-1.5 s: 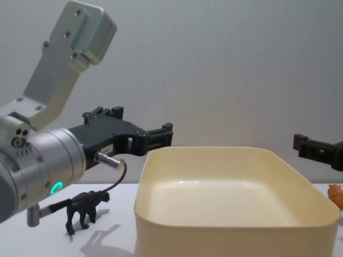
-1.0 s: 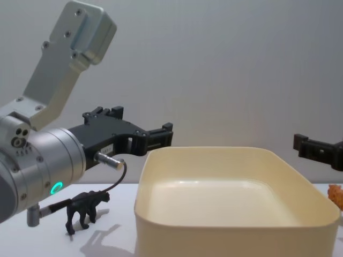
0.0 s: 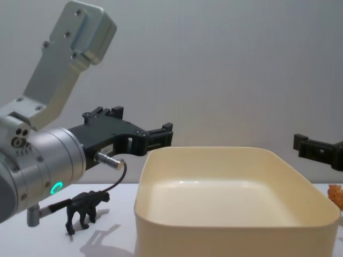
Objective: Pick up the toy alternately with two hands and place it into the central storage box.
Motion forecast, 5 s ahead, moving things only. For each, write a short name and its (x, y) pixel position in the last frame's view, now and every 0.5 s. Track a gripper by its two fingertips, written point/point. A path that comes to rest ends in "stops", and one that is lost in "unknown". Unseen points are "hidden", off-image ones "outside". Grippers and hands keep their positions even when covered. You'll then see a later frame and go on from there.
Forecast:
orange toy leopard: (340, 199) (340, 199) (340, 199) (340, 199) (340, 199) (340, 199) (339, 199) (338, 199) (339, 185) (339, 163) (316, 105)
robot's right gripper: (294, 140)/(341, 132) (294, 140)/(342, 132) (325, 146)/outside outside outside (339, 199)/outside (317, 205)/outside (318, 205)/outside (327, 203)/(340, 200) (332, 166)/outside (300, 105)/(313, 102)

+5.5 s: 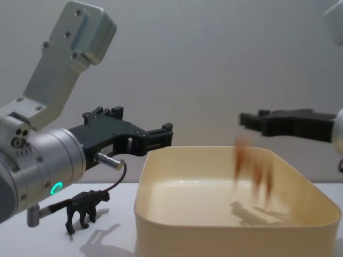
orange toy leopard: (254, 168) (215, 200) stops
tan toy sheep: hidden hidden hidden hidden hidden hidden hidden hidden hidden (341, 131) (305, 111)
robot's right gripper: (241, 117)/(256, 114) (208, 132)/(237, 125) (255, 118)/(291, 112) (333, 123)/outside outside outside outside outside outside outside (291, 117)/(303, 115)

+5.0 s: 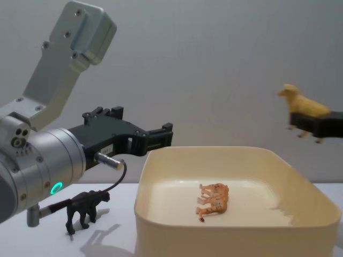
tan toy sheep: (305, 111) (248, 169) (203, 215) stops
robot's left gripper: (117, 115)/(163, 132) (117, 115)/(163, 132) (117, 115)/(163, 132) (117, 115)/(163, 132) (106, 119)/(153, 134) (61, 145)/(109, 156) (55, 169)/(97, 183) (47, 190)/(83, 204) (47, 199)/(79, 212) (61, 201)/(92, 214) (67, 202)/(96, 214)
robot's right gripper: (291, 117)/(303, 115) (222, 114)/(241, 112) (208, 112)/(239, 110) (266, 104)/(300, 102) (310, 97)/outside (323, 94)/outside (327, 93)/outside stops

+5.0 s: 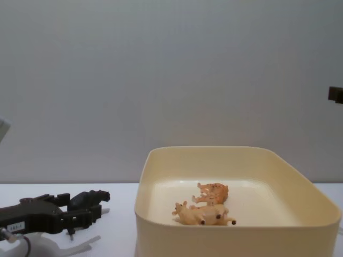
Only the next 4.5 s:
black toy panther: (86, 207) (86, 207) (86, 207) (90, 207) (92, 201) (92, 167) (111, 117) (142, 95) (183, 113) (173, 189)
robot's left gripper: (67, 202)/(96, 214) (72, 200)/(101, 212) (75, 200)/(102, 210) (83, 202)/(96, 208) (84, 203)/(93, 207) (78, 163)/(88, 166) (95, 107)/(105, 109) (135, 92)/(143, 96) (180, 103)/(187, 109) (198, 107)/(212, 124)

